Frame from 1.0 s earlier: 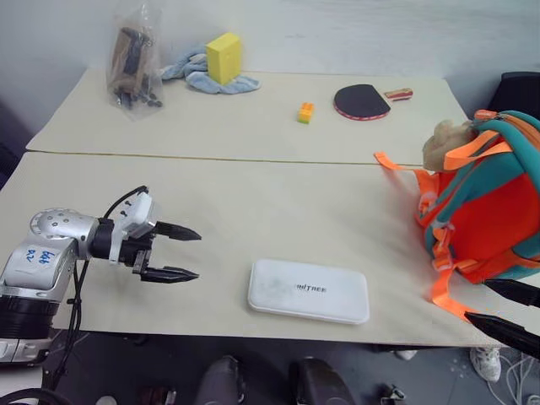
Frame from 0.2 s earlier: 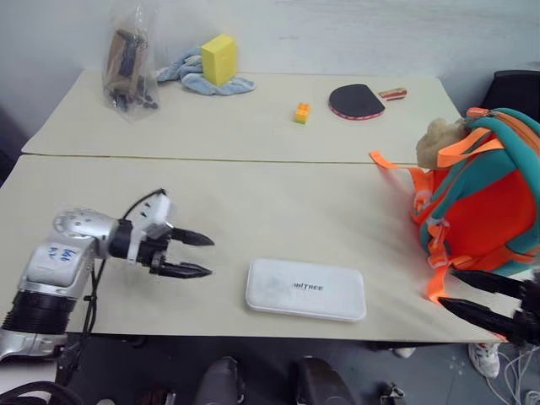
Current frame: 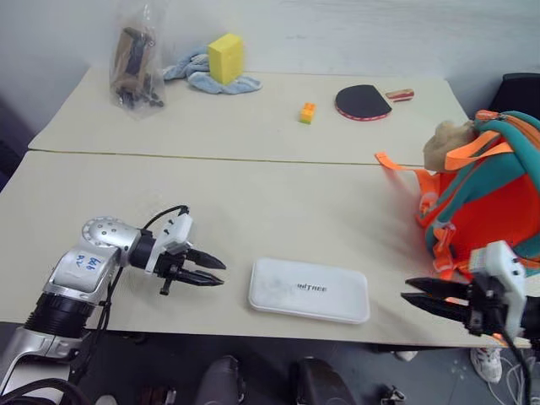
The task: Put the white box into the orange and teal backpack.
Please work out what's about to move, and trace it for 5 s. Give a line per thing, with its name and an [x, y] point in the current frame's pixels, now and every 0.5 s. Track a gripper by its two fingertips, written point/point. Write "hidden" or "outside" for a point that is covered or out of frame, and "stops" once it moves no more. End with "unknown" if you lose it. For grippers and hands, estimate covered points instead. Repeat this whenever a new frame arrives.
white box: [308, 290] [308, 290] [306, 286] [306, 286] [313, 289] [311, 292] [308, 293] [303, 289] [296, 282] [281, 226] [304, 178]
beige plush zipper charm: [445, 146] [445, 146] [445, 146] [445, 146] [445, 148] [445, 149] [445, 149] [454, 152] [454, 152] [451, 149] [447, 144]
left gripper: [226, 267]/[224, 283] [248, 282]/[247, 283] [248, 277]/[247, 279] [223, 273]/[227, 283] [262, 273]/[266, 272] [261, 269]/[267, 266] [251, 272]/[253, 271] [262, 277]/[268, 273] [270, 274]/[276, 270] [251, 225]/[256, 221] [276, 181]/[280, 178]
right gripper: [405, 281]/[400, 294] [375, 295]/[375, 298] [362, 275]/[362, 278] [364, 289]/[364, 291] [356, 287]/[356, 289] [366, 290]/[366, 292] [381, 307]/[381, 310] [359, 296]/[359, 299] [353, 292]/[353, 294] [421, 252]/[402, 261] [479, 198]/[432, 198]

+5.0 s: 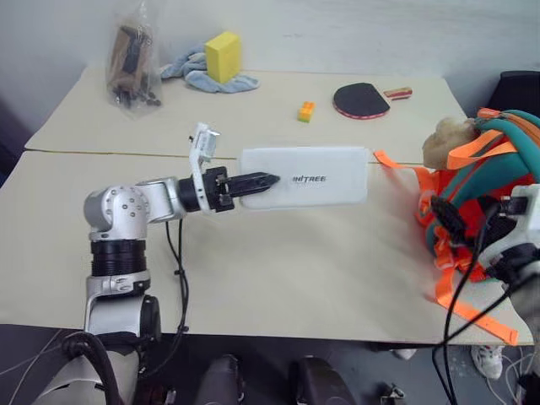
white box: [304, 178] [289, 153] [261, 123] [274, 136] [291, 159] [316, 176] hidden hidden hidden hidden hidden
orange and teal backpack: [496, 197] [500, 191] [458, 186] [433, 194] [421, 202] [410, 208] [394, 207] [396, 205] [401, 203] [398, 205] [392, 208]
beige plush zipper charm: [447, 144] [475, 127] [389, 153] [365, 184] [367, 203] [361, 215] [337, 209] [333, 200] [341, 192] [334, 153] [272, 183]
left gripper: [276, 181]/[280, 178] [268, 159]/[273, 156] [245, 132]/[248, 128] [252, 139]/[256, 144] [264, 152]/[269, 166] [298, 162]/[302, 183] [351, 157]/[346, 184] [323, 165]/[322, 207] [340, 172]/[343, 207] [324, 144]/[328, 157] [268, 172]/[268, 184]
right gripper: [479, 198]/[432, 198] [467, 165]/[437, 165] [385, 181]/[372, 186] [384, 217]/[375, 222] [395, 238]/[389, 242] [394, 249]/[388, 253] [369, 250]/[363, 253] [363, 245]/[358, 248] [359, 241]/[355, 245] [363, 242]/[358, 246] [372, 250]/[368, 254]

